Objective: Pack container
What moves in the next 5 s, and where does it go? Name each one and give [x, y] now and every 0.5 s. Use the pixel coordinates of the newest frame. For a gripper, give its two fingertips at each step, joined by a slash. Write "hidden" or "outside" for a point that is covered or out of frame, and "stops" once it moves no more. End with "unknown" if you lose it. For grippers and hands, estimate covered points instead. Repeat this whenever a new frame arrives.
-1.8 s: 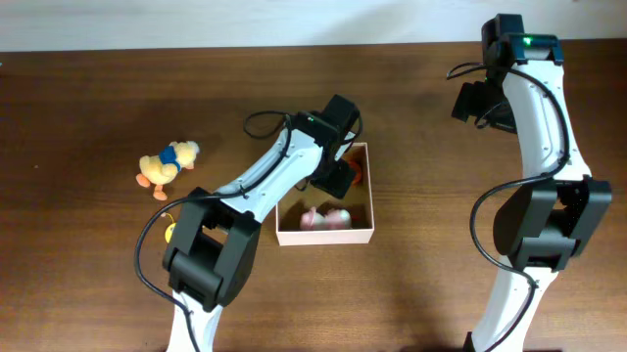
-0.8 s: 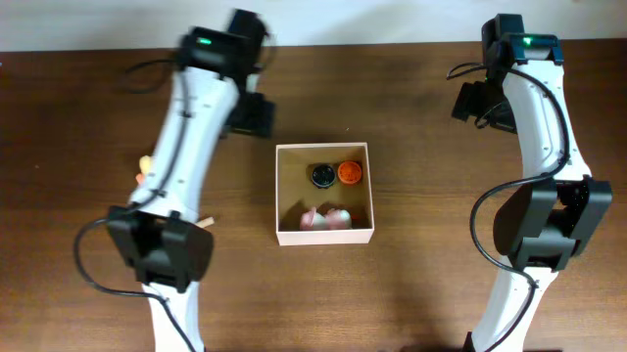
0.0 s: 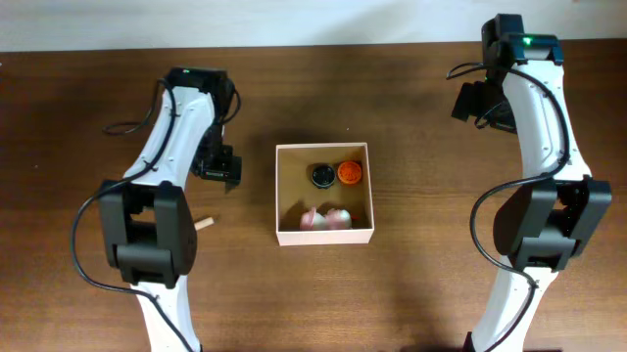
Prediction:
robot's left gripper: [178, 187]/[226, 192] [184, 222]/[228, 231] [190, 218]/[229, 235] [194, 231]/[227, 239] [191, 231]/[224, 240] [191, 229]/[225, 239] [196, 216]/[224, 237] [199, 217]/[222, 238] [190, 227]/[212, 250] [194, 222]/[208, 237] [207, 223]/[211, 227]

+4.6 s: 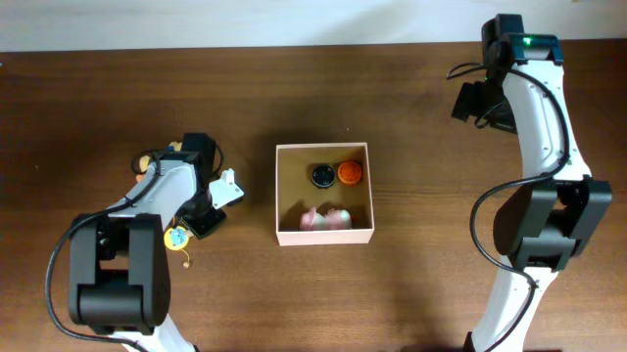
yellow rattle drum with wooden handle: [180, 233] [188, 229] [195, 225] [203, 202] [210, 166] [240, 135] [283, 156] [297, 168] [297, 180] [296, 189] [295, 194]
robot's left gripper: [196, 223]/[208, 236] [209, 221]/[211, 223] [211, 207]/[214, 210] [210, 178]/[214, 180] [212, 147]/[217, 147] [240, 101]/[245, 102] [298, 129]/[302, 130] [297, 137]/[302, 138] [296, 161]/[301, 161] [292, 160]/[296, 160] [291, 168]/[295, 168]

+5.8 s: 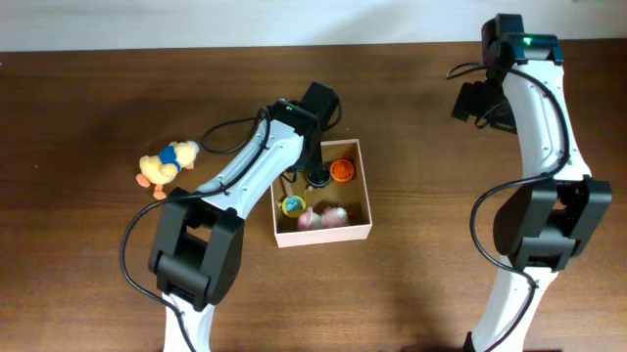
yellow plush duck in blue shirt: [167, 166] [167, 166] [167, 166] [167, 166] [166, 166] [166, 166] [165, 166] [165, 162] [175, 143] [214, 128] [282, 133]
robot's left gripper: [277, 163]/[304, 162] [289, 140]/[317, 138] [241, 115]/[287, 115] [143, 118]/[192, 120] [149, 145]/[195, 142] [157, 143]/[202, 143] [176, 154]/[198, 158] [184, 158]/[191, 160] [189, 129]/[197, 131] [236, 119]/[244, 123] [304, 129]/[310, 135]

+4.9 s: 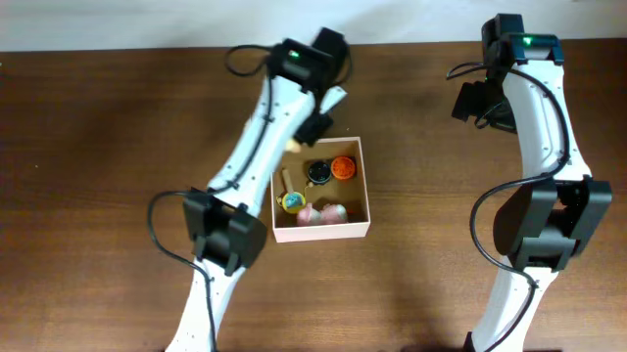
yellow plush duck in blue shirt: [276, 132] [304, 138] [319, 159] [317, 167] [315, 174] [315, 183] [315, 185] [318, 186] [322, 188] [325, 188] [330, 189]
robot's left gripper: [295, 130]/[301, 136] [328, 133]/[334, 140] [342, 143]/[349, 149] [327, 178]/[333, 184] [337, 168]/[342, 174] [336, 180]/[341, 186] [338, 181]/[344, 187] [331, 173]/[351, 195] [330, 169]/[354, 195] [334, 153]/[361, 183] [335, 150]/[363, 180]

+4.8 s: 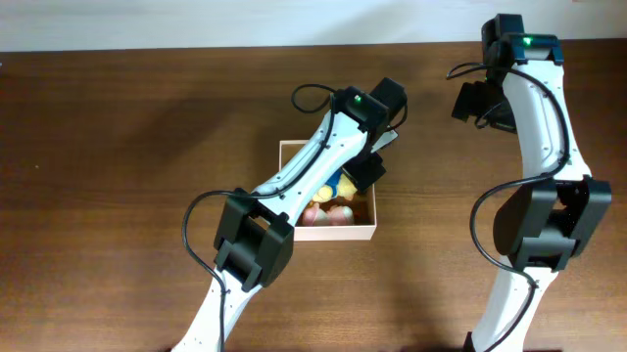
robot's left gripper: [334, 152]/[362, 182] [343, 132]/[372, 163] [298, 76]/[335, 103] [173, 62]/[223, 73] [131, 66]/[184, 72] [133, 88]/[186, 95] [102, 55]/[163, 56] [65, 38]/[134, 34] [98, 137]/[160, 131] [137, 214]/[193, 210] [157, 230]/[210, 229]

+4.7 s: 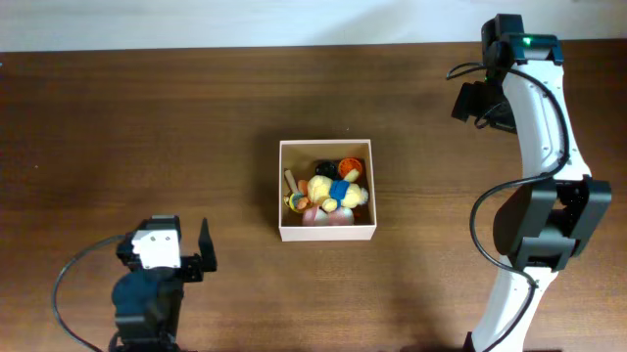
robot's left gripper: [149, 223]/[204, 221] [157, 232]/[209, 231] [153, 238]/[206, 235] [148, 239]/[201, 235] stops
robot's right gripper: [467, 119]/[513, 133] [467, 119]/[513, 133] [467, 120]/[513, 133] [467, 119]/[513, 133] [467, 119]/[513, 133] [467, 119]/[513, 133] [467, 119]/[513, 133] [462, 118]/[508, 133] [482, 80]/[547, 76] [468, 151]/[532, 146] [444, 212]/[500, 203]

